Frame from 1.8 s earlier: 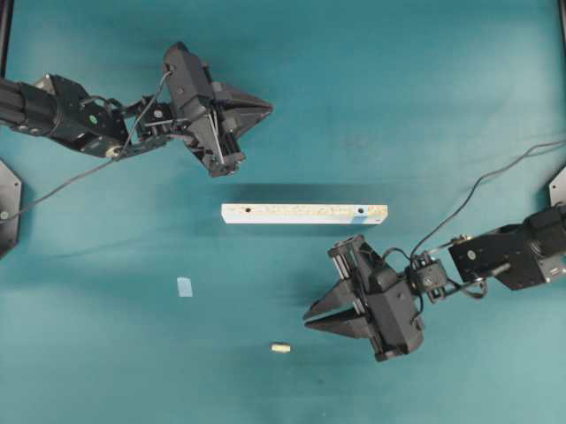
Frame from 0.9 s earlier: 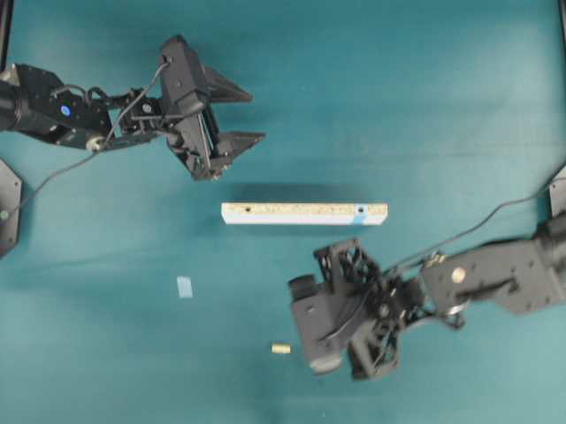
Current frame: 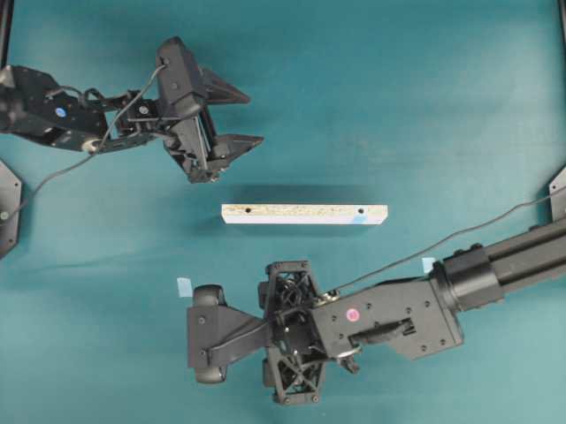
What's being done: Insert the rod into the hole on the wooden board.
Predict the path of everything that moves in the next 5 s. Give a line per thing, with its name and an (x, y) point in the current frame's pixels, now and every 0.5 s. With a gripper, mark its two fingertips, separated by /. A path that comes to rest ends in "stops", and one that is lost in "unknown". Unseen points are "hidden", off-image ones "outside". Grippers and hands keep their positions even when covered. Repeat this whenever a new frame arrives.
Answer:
robot's left gripper: (242, 97)/(260, 146) (232, 145)/(239, 201) (241, 170)/(245, 225) (240, 184)/(243, 238) (241, 188)/(244, 240) (243, 185)/(246, 238) stops
robot's right gripper: (259, 362)/(262, 310) (257, 364)/(261, 311) (255, 364)/(259, 312) (254, 365)/(259, 313) (253, 366)/(259, 315) (256, 375)/(262, 324) (256, 375)/(262, 325) (254, 371)/(259, 328) (256, 370)/(261, 327) (257, 362)/(262, 333) (258, 356)/(261, 340)

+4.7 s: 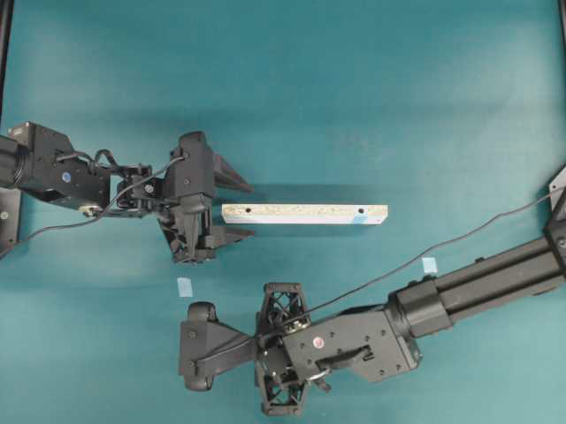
small wooden rod: hidden hidden hidden hidden hidden hidden (319, 224) (315, 216) (316, 201) (325, 196) (338, 199)
robot's right gripper: (258, 361)/(261, 335) (259, 352)/(260, 343) (258, 351)/(260, 343) (241, 343)/(243, 334) (262, 290)/(264, 281) (303, 244)/(305, 235) (313, 227)/(314, 219) (312, 213)/(312, 205) (316, 208)/(315, 200) (330, 183)/(329, 176) (343, 204)/(342, 196)

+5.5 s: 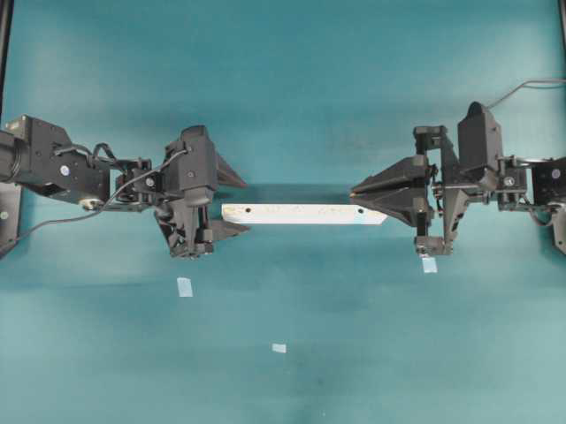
small wooden rod: (352, 195) (352, 195) (353, 196) (354, 196) (358, 198) (356, 201) (354, 202) (352, 203) (356, 203) (362, 204) (362, 206)
robot's left gripper: (239, 181)/(244, 230) (238, 193)/(240, 227) (237, 197)/(239, 225) (237, 202)/(238, 222) stops
robot's right gripper: (356, 199)/(356, 191) (357, 199)/(357, 192) (357, 200)/(357, 193) (358, 201)/(358, 193) (362, 202)/(362, 194) (358, 205)/(358, 198) (357, 207)/(357, 200) (354, 206)/(355, 199) (356, 206)/(356, 199) (366, 208)/(367, 201) (367, 213)/(367, 207)

